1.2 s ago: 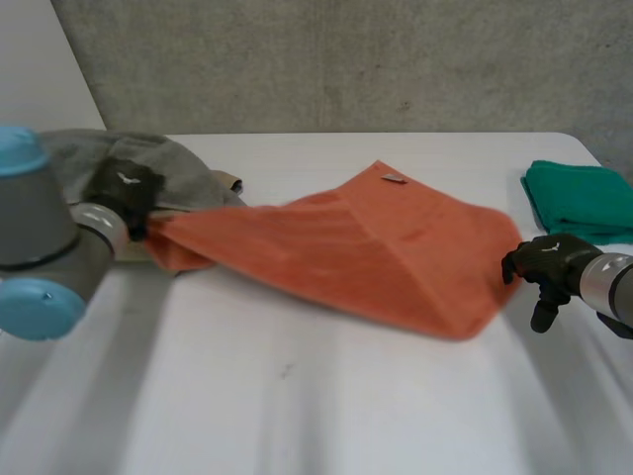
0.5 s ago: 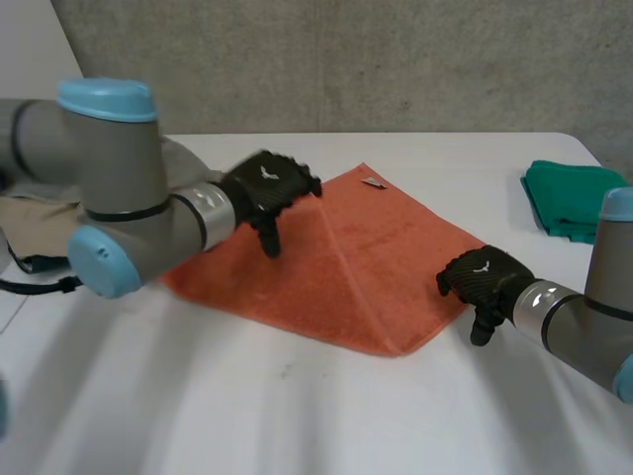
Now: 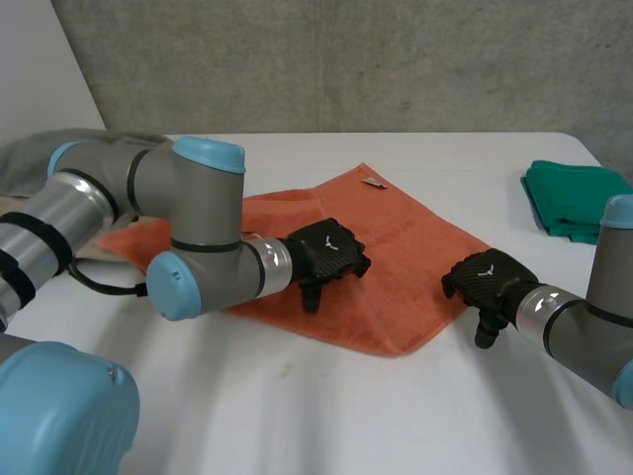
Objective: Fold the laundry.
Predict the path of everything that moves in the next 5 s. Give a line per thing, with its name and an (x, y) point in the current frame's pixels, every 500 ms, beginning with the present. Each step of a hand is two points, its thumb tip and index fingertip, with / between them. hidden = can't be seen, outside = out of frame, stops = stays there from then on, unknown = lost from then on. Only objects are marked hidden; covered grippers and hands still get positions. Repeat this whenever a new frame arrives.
orange towel: (318, 259) (316, 255) (321, 242) (348, 252) (340, 268) (359, 246) (343, 190) (337, 251) (336, 261) (349, 247) (374, 256)
left black-gloved robot hand: (311, 309)/(361, 273) (309, 291)/(350, 264) (299, 242)/(324, 217) (348, 313)/(353, 293) (307, 242)/(348, 163) (315, 258)/(337, 229) (240, 130)/(247, 107) (229, 277)/(247, 231) (262, 327)/(282, 269) (251, 259)/(264, 222) (220, 218)/(231, 198)
right black-gloved robot hand: (483, 343)/(448, 294) (488, 344)/(453, 295) (408, 332)/(408, 277) (461, 210)/(442, 184) (453, 217)/(432, 192) (460, 146)/(437, 118) (494, 139)/(480, 114) (472, 261)/(453, 237) (472, 286)/(452, 261) (506, 251)/(485, 226) (528, 234)/(503, 209)

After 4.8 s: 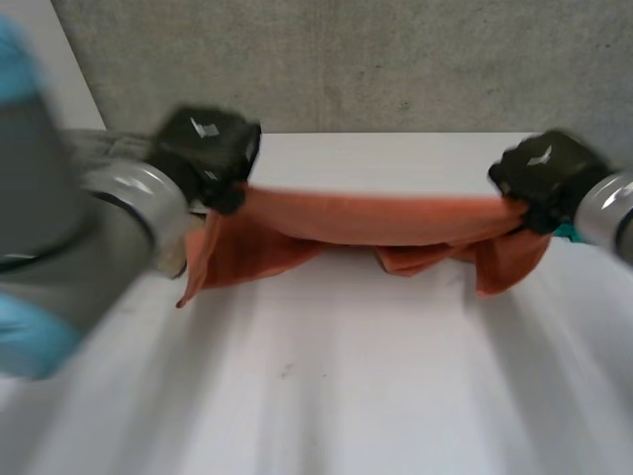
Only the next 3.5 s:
orange towel: (358, 236) (374, 215) (356, 87) (356, 221) (356, 223) (360, 227) (356, 232) (364, 241)
left black-gloved robot hand: (235, 203)/(243, 182) (205, 183)/(216, 162) (186, 75)/(196, 51) (220, 274)/(232, 253) (216, 278)/(228, 255) (212, 277)/(225, 255) (209, 290)/(219, 263) (185, 321)/(202, 304)
right black-gloved robot hand: (530, 224)/(508, 199) (524, 198)/(501, 171) (519, 93)/(501, 62) (488, 275)/(473, 250) (517, 263)/(514, 248) (514, 288)/(505, 271) (532, 277)/(523, 261) (564, 296)/(546, 279)

